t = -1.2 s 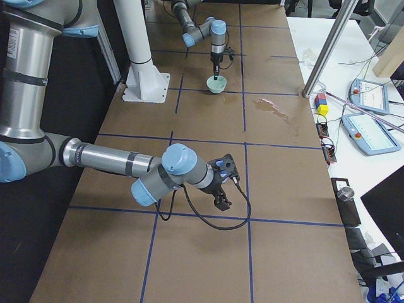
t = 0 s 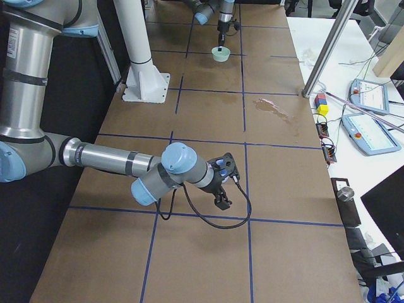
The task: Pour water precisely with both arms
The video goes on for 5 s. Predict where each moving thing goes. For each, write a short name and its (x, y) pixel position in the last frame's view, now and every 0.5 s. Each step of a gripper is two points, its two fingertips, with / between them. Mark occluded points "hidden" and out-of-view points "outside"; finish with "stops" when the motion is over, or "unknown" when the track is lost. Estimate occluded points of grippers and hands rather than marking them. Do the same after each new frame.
light green bowl: (221, 54) (222, 46) (223, 38) (222, 34) stops
robot's left gripper: (221, 49)/(221, 49) (223, 40)/(223, 40) (225, 34)/(225, 34) (224, 32)/(224, 32) (222, 32)/(222, 32) (222, 32)/(222, 32) (225, 28)/(224, 31) (236, 9)/(235, 12) outside outside outside
robot's right gripper: (223, 181)/(230, 203) (223, 181)/(229, 203) (221, 179)/(228, 201) (220, 179)/(227, 201) (219, 179)/(226, 201) (219, 178)/(226, 200) (218, 179)/(225, 201) (214, 181)/(219, 203) (209, 186)/(213, 208) (204, 190)/(208, 211) (200, 183)/(203, 205)

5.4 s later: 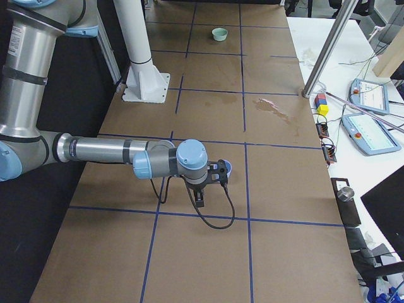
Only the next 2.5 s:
robot's right gripper: (198, 180)/(200, 202) (194, 183)/(195, 204) (194, 188)/(194, 210) (196, 182)/(197, 203) (194, 183)/(197, 204) (192, 183)/(196, 205)

